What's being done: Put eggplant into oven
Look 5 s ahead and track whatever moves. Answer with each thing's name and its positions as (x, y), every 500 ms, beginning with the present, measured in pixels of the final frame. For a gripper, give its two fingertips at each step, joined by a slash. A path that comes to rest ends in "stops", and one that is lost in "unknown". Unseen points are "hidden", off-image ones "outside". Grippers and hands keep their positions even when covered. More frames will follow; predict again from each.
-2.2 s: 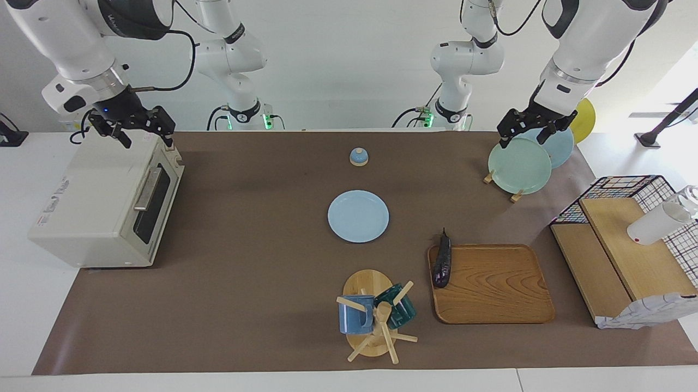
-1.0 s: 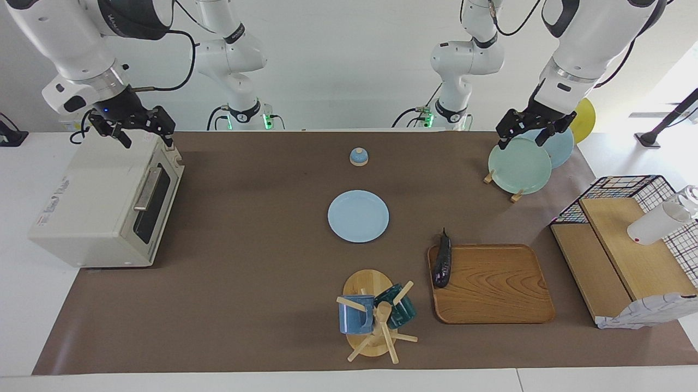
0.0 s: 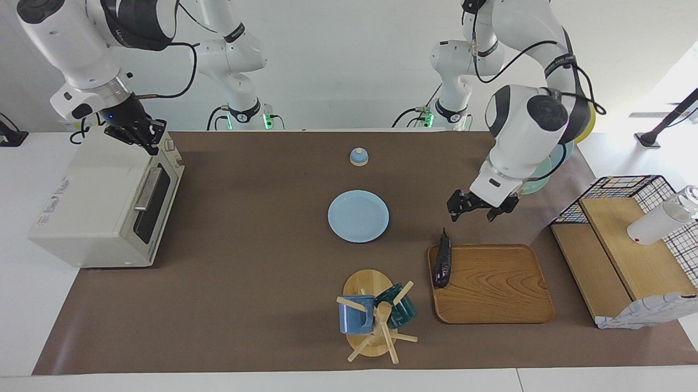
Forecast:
dark purple eggplant: (442, 261) (442, 261) (442, 261) (442, 261) (441, 261) (442, 260) (431, 236) (393, 203) (359, 203) (357, 215) (363, 215)
toaster oven door with glass window: (156, 203) (156, 203) (156, 203) (156, 203) (156, 203) (156, 203) (160, 205) (172, 209) (184, 216) (189, 219) (190, 220)
robot's left gripper: (446, 230)/(479, 231) (427, 256)/(458, 259) (427, 257)/(458, 261) (428, 257)/(456, 260) (432, 259)/(448, 261) (433, 262)/(446, 263) (432, 233)/(445, 233) (384, 194)/(397, 194) (349, 202)/(361, 202) (349, 216)/(360, 216) (350, 215)/(375, 216)
robot's right gripper: (148, 155)/(148, 155) (147, 166)/(147, 166) (145, 182)/(145, 182) (138, 185)/(139, 185) (150, 194)/(150, 194) (149, 195)/(150, 195) (167, 199)/(167, 199) (197, 210)/(198, 210) (217, 220)/(217, 220) (227, 220)/(227, 220) (232, 219)/(237, 219)

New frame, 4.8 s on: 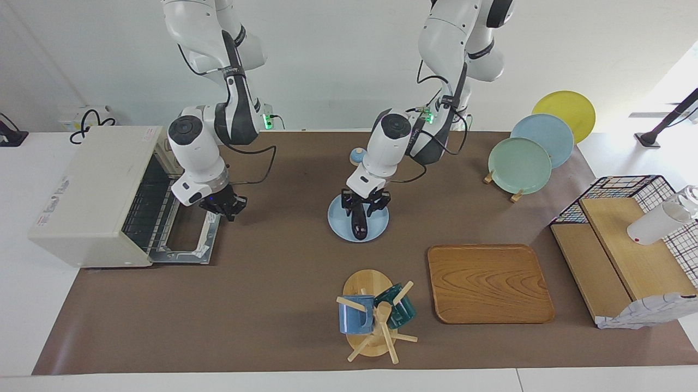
dark purple eggplant: (358, 217) (369, 213) (364, 215) (365, 214) (366, 212) (360, 216) (348, 213) (330, 203) (295, 207) (191, 201) (157, 203)
light blue plate: (358, 216) (358, 216) (358, 216) (358, 216) (358, 216) (359, 216) (346, 212) (327, 206) (289, 210) (201, 198) (166, 200)
robot's left gripper: (348, 216)/(366, 217) (373, 212)/(404, 212) (444, 206)/(477, 205) (495, 166)/(529, 166) (491, 153)/(526, 153) stops
robot's right gripper: (231, 220)/(231, 220) (233, 217)/(254, 217) (288, 205)/(319, 204) (361, 205)/(390, 206) (368, 205)/(391, 205) (368, 203)/(388, 202) (371, 204)/(373, 204) (349, 203)/(350, 203) (288, 209)/(289, 209) (234, 198)/(235, 198) (194, 197)/(195, 197)

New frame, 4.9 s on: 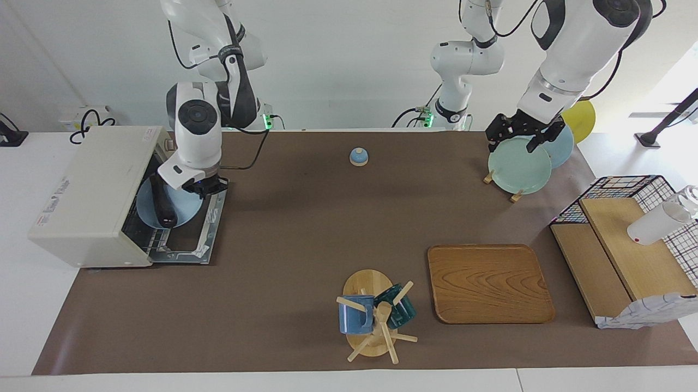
dark purple eggplant: (161, 201) (137, 208) (152, 204) (155, 202) (156, 201) (156, 201) (153, 201) (144, 201) (132, 201) hidden hidden
light blue plate: (169, 199) (151, 203) (155, 203) (156, 203) (156, 203) (156, 203) (156, 203) (148, 200) (137, 200) (129, 201) (129, 201)
toaster oven door with glass window: (190, 220) (190, 220) (190, 220) (190, 220) (190, 220) (190, 220) (189, 219) (180, 212) (163, 205) (156, 203) (156, 203)
robot's right gripper: (199, 197)/(199, 197) (180, 203)/(181, 203) (181, 199)/(196, 199) (214, 206)/(219, 206) (229, 222)/(229, 222) (226, 221)/(226, 221) (222, 221)/(222, 221) (209, 209)/(210, 209) (176, 192)/(176, 192) (153, 174)/(154, 174) (150, 162)/(168, 160)

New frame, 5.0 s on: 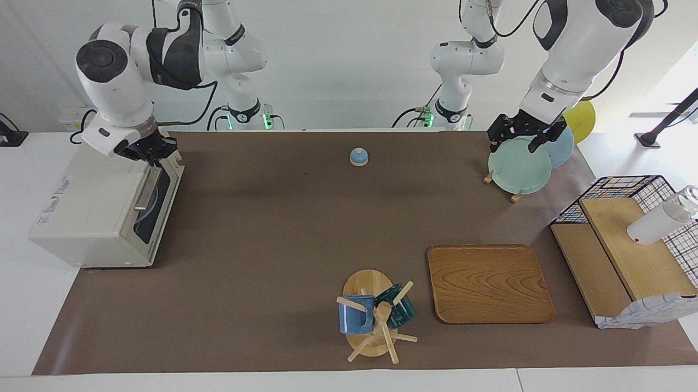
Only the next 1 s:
robot's right gripper: (151, 162)/(167, 160) (143, 158)/(183, 156) (144, 152)/(183, 151)

